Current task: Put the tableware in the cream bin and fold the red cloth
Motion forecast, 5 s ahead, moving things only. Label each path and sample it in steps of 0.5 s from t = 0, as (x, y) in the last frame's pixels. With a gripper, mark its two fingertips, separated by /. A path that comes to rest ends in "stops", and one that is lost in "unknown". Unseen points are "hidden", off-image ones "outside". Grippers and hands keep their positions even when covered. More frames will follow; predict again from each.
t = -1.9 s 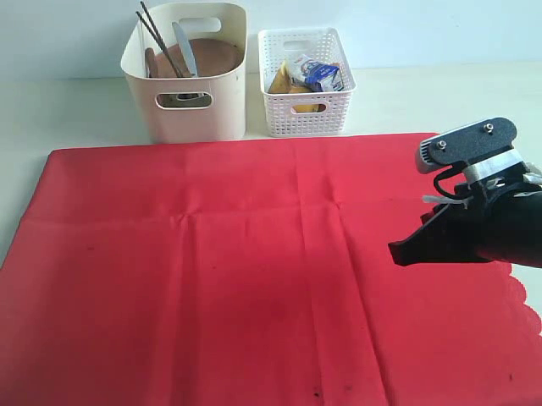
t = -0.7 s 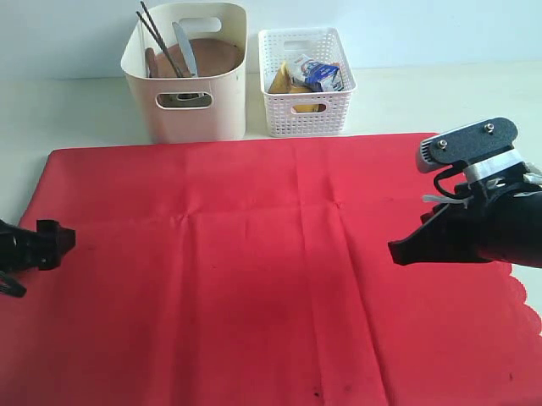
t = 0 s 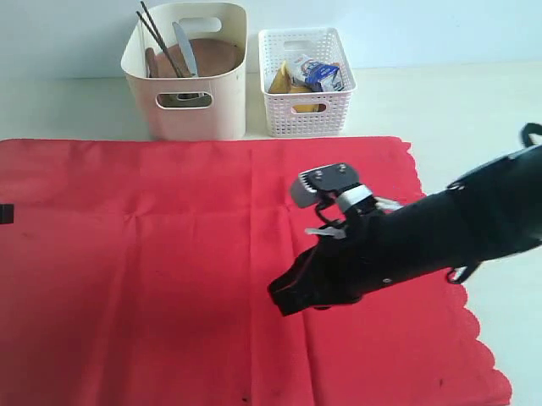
red cloth: (227, 276) (222, 276) (235, 272) (265, 273) (295, 274) (308, 274) stops
robot's left gripper: (68, 164)/(71, 164) (137, 140)/(139, 141) (238, 140)/(241, 142) (356, 159)/(359, 161) (384, 177)/(424, 208) (362, 166)/(426, 224) (320, 172)/(322, 174) (202, 157)/(204, 159) (111, 185)/(113, 187) (117, 218)/(118, 220) (110, 224)/(111, 226)
robot's right gripper: (288, 291)/(288, 290) (207, 282)/(207, 281) (333, 156)/(334, 155) (433, 168)/(434, 168) (455, 162)/(455, 161) (459, 160)/(459, 160) (451, 164)/(451, 164) (449, 165)/(450, 165) (436, 170)/(437, 170) stops

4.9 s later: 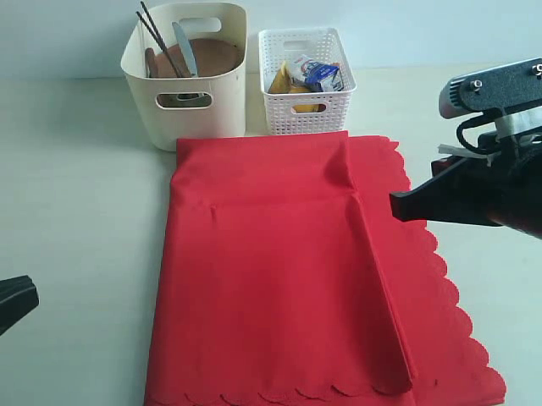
robot's left gripper: (119, 231)/(120, 233) (59, 187)/(61, 188) (4, 165)/(6, 166) outside/(0, 168) outside outside outside outside outside stops
robot's right gripper: (436, 170)/(436, 170) (436, 170)/(436, 170) (434, 173)/(435, 173) (433, 177)/(433, 176) (433, 177)/(433, 176) (433, 177)/(433, 176) (433, 177)/(433, 176) (433, 177)/(433, 176) (433, 177)/(433, 176) (433, 177)/(433, 176) (427, 179)/(427, 179)

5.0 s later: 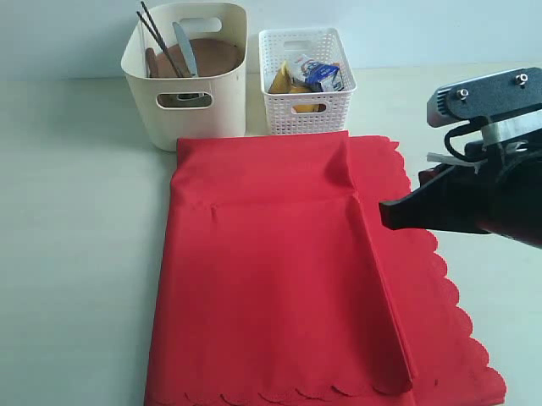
red cloth: (308, 274) (308, 274) (308, 274) (308, 274) (308, 274) (308, 274) (308, 274) (318, 275) (364, 273) (426, 261) (452, 258)
robot's right gripper: (427, 179)/(427, 179) (368, 225)/(368, 225) (288, 224)/(288, 224) (308, 238)/(309, 238) (321, 234)/(321, 233) (309, 236)/(309, 236) (297, 252)/(297, 252) (322, 260)/(322, 260) (367, 267)/(368, 267) (452, 261)/(453, 261) (484, 228)/(485, 228)

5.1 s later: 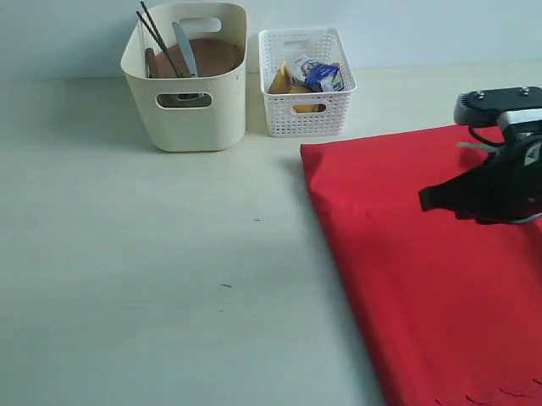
red cloth: (456, 258) (452, 252) (476, 239) (489, 232) (485, 221) (470, 191) (452, 156) stops
robot's right gripper: (460, 213)/(461, 213) (423, 241)/(423, 241) (488, 214)/(488, 214) (516, 185)/(516, 185) (539, 210)/(540, 210) (489, 178)/(489, 178) (440, 142)/(440, 142) (447, 117)/(447, 117) (514, 17)/(514, 17) outside outside

